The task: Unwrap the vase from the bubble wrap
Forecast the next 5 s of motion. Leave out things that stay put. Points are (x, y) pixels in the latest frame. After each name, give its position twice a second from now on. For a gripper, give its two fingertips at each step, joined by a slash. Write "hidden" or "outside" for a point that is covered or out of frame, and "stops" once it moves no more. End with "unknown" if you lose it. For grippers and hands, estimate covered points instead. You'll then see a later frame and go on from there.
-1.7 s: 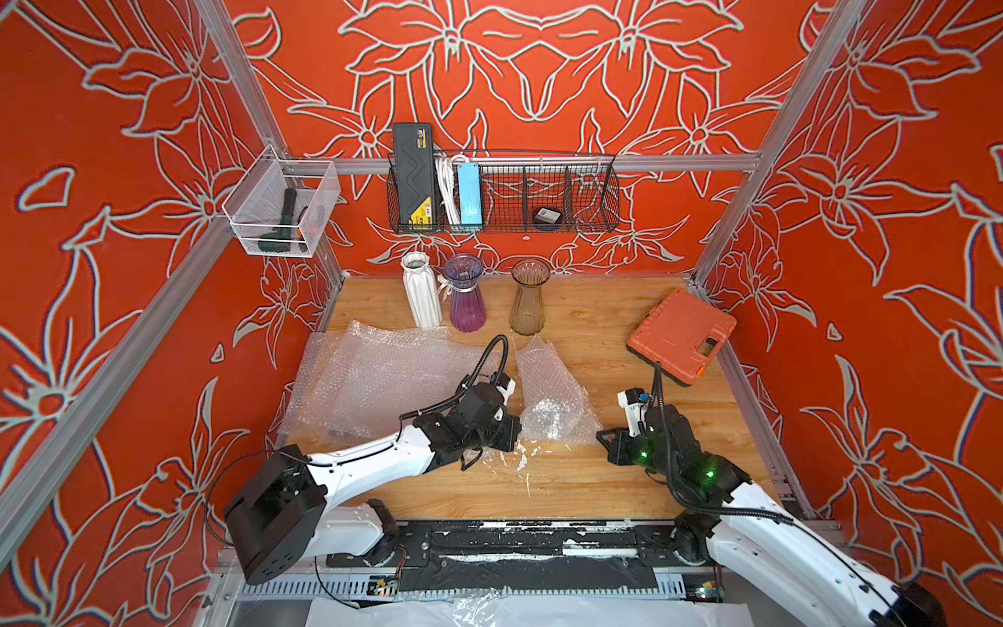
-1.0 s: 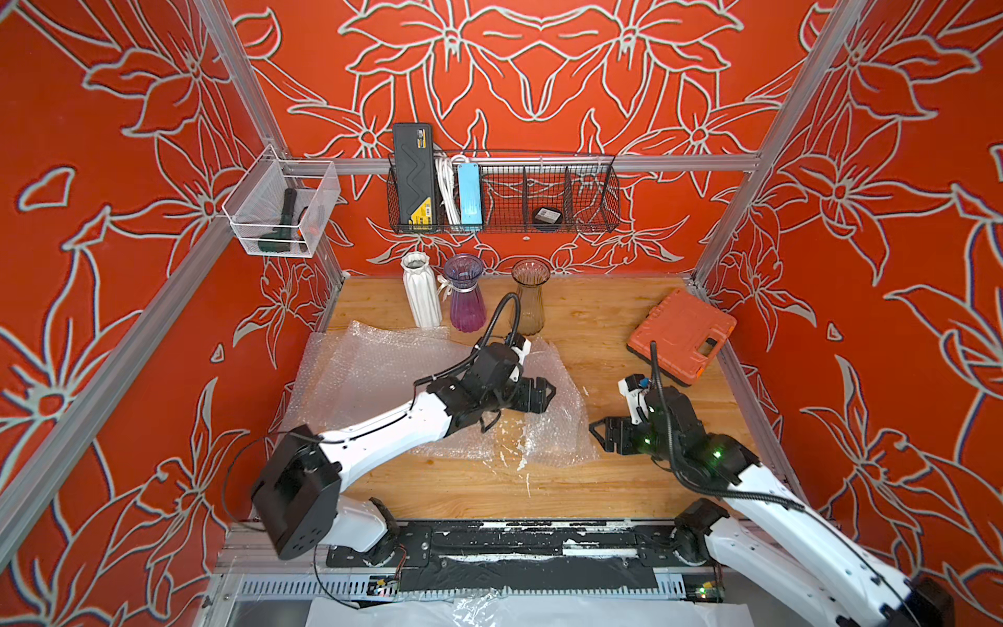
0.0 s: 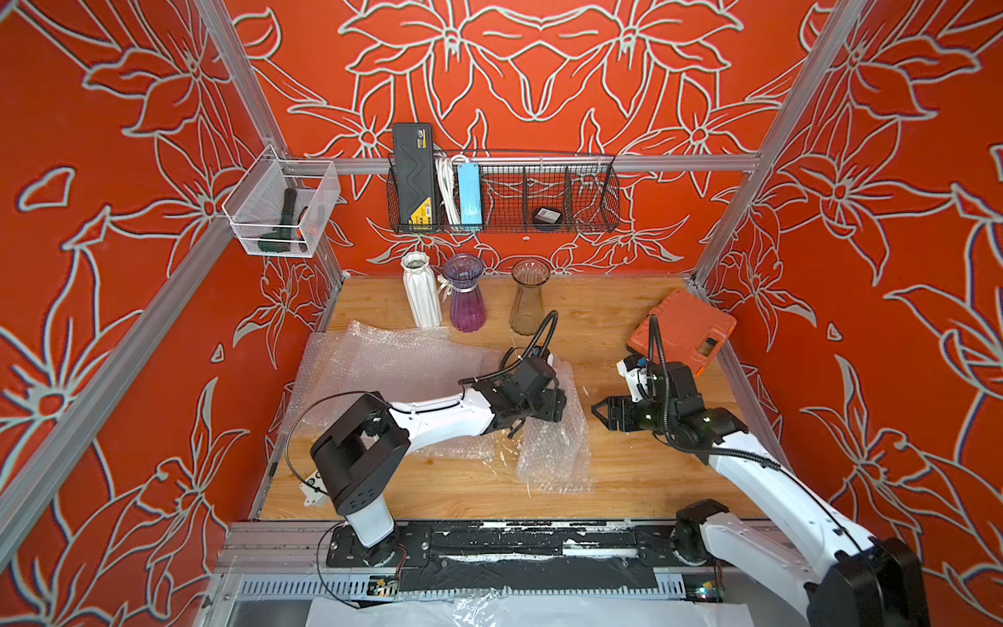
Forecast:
bubble wrap sheet: (555, 429) (555, 441) (557, 448) (562, 449) (565, 450) (559, 453) (553, 458) (544, 458) (534, 454) stops
left gripper: (566, 397)/(561, 417) (567, 406)/(560, 424) (566, 412)/(558, 430) (562, 413)/(555, 433) (557, 409)/(551, 436) (553, 410)/(546, 436) (578, 428)/(566, 451) (568, 420)/(555, 443) (544, 415)/(532, 438) (527, 407)/(515, 436) (523, 413)/(509, 444)
right gripper: (591, 408)/(607, 426) (584, 417)/(601, 433) (584, 420)/(600, 435) (588, 418)/(601, 435) (593, 418)/(606, 437) (600, 415)/(613, 436) (602, 420)/(614, 442) (593, 421)/(608, 442) (577, 420)/(596, 440) (569, 407)/(585, 425) (564, 402)/(577, 416)

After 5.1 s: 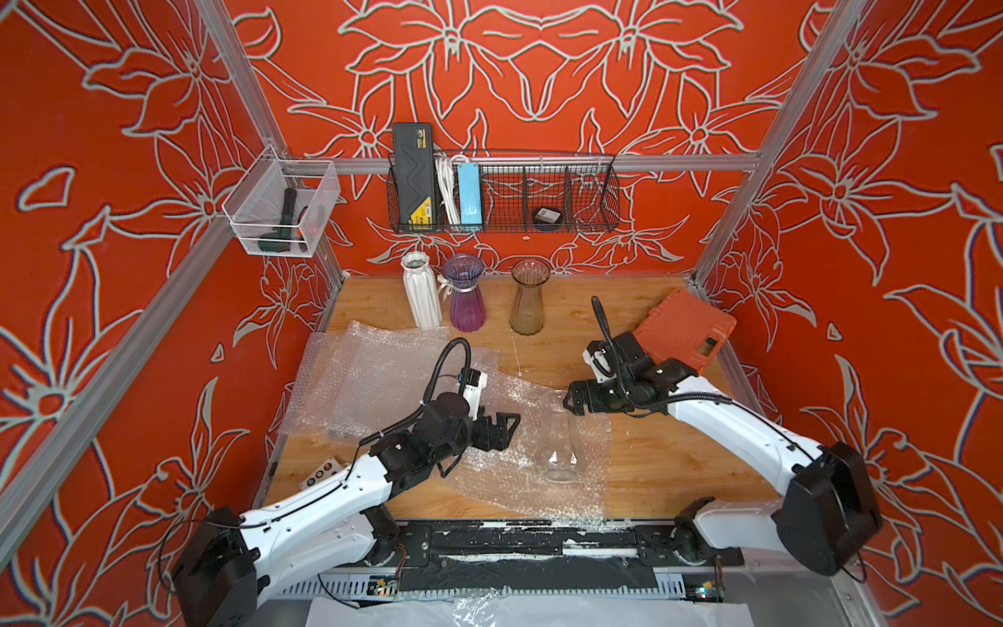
clear glass vase: (559, 439) (559, 439) (563, 439) (570, 437) (580, 435) (582, 433) (585, 426) (591, 405) (591, 365) (583, 324) (576, 310)
bubble wrap sheet: (531, 451) (531, 451) (532, 451) (541, 452) (549, 455) stops
right gripper: (563, 401)/(575, 414) (556, 407)/(569, 418) (545, 409)/(557, 420) (541, 406)/(553, 421) (546, 403)/(557, 422) (548, 403)/(559, 422) (555, 397)/(566, 418) (564, 383)/(579, 408) (569, 348)/(583, 375) (566, 308)/(577, 335) (562, 296)/(570, 324)

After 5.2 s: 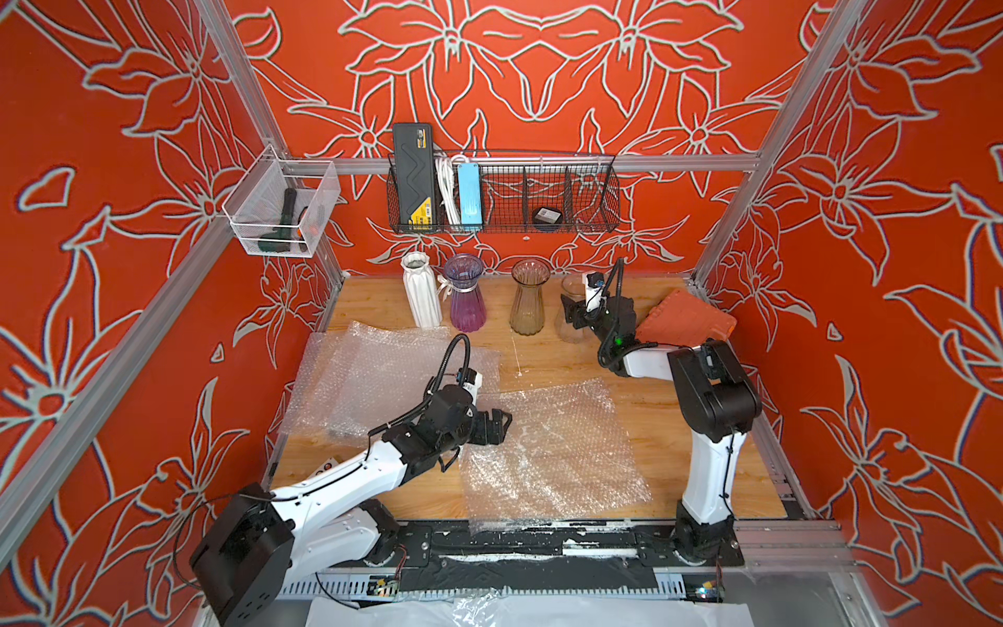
clear glass vase: (575, 309) (576, 309) (578, 311) (582, 321) stops
left gripper: (514, 414)/(501, 442) (514, 410)/(502, 439) (514, 407)/(503, 437) (514, 403)/(500, 434) (516, 402)/(502, 433) (517, 401)/(505, 433) (518, 401)/(505, 433) (519, 401)/(506, 433) (502, 388)/(493, 420) (462, 365)/(464, 400) (415, 375)/(429, 408)
right gripper: (561, 295)/(569, 323) (562, 294)/(569, 323) (564, 295)/(570, 325) (569, 306)/(577, 334) (570, 310)/(578, 338) (570, 313)/(578, 342) (574, 327)/(583, 356) (581, 335)/(589, 365) (625, 356)/(625, 390) (649, 373)/(644, 401) (654, 370)/(649, 393)

